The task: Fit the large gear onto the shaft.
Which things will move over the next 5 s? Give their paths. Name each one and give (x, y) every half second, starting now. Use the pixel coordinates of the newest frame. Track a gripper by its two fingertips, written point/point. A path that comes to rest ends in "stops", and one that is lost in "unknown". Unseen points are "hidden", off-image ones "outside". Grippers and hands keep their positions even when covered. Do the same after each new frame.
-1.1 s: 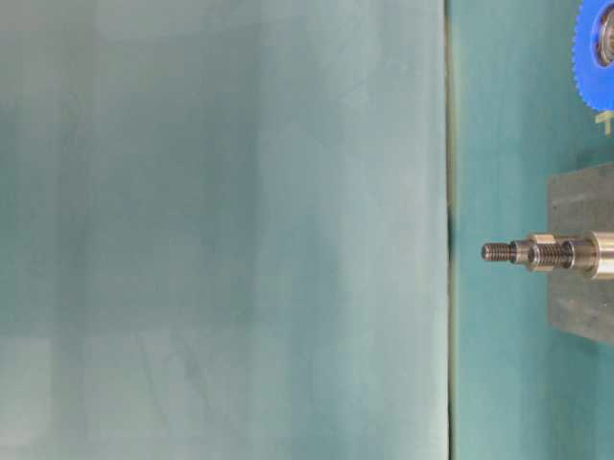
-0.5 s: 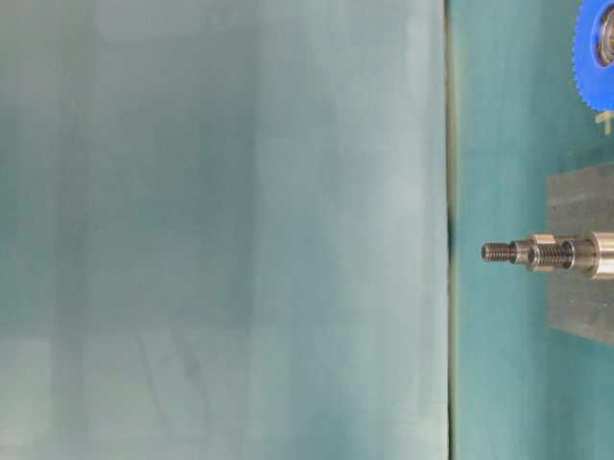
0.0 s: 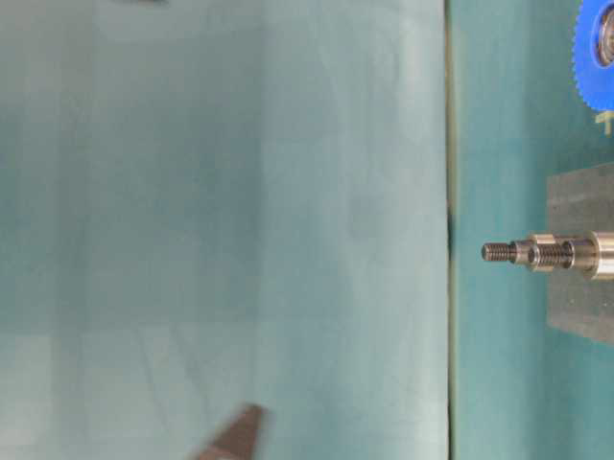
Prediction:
large blue gear: (610, 44) (610, 44) (610, 44) (610, 44) (610, 44) (610, 44) (610, 44) (610, 44) (610, 44) (600, 47) (526, 83)
right gripper: outside (559, 54)/(556, 47) (572, 50)/(569, 43) (593, 44)/(589, 37) (608, 38)/(605, 31) (612, 33)/(610, 23) (612, 36)/(611, 23) (612, 38)/(612, 25) (612, 40)/(612, 26) (602, 44)/(600, 31) (513, 82)/(511, 71)
left gripper: (263, 410)/(252, 404) (333, 420)/(319, 411) (367, 424)/(352, 413) (375, 423)/(361, 412) (383, 423)/(369, 411) (390, 424)/(375, 410) stops

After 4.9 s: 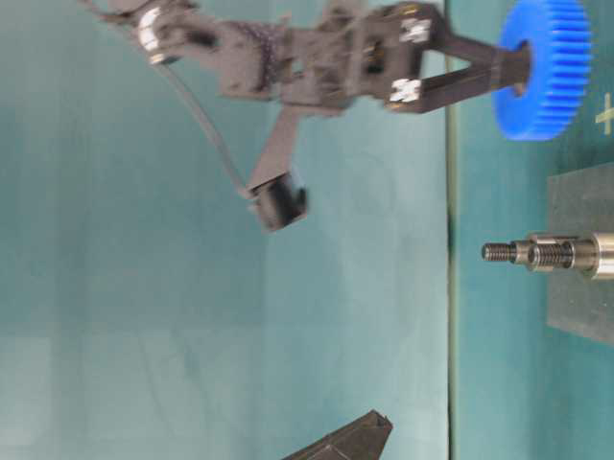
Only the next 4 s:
large blue gear: (542, 68) (423, 183) (466, 244) (485, 248) (488, 250) (493, 251) (512, 251) stops
right gripper: (529, 67)/(527, 56) (410, 181)/(408, 174) (452, 242)/(449, 230) (473, 246)/(468, 233) (478, 247)/(472, 235) (479, 250)/(472, 235) (486, 255)/(470, 233) (488, 267)/(475, 249) (491, 279)/(481, 264)
left gripper: (390, 424)/(375, 410) (387, 422)/(371, 408) (389, 424)/(373, 410) (392, 431)/(377, 417) (384, 437)/(368, 424) (377, 446)/(362, 433) (370, 457)/(355, 445) stops

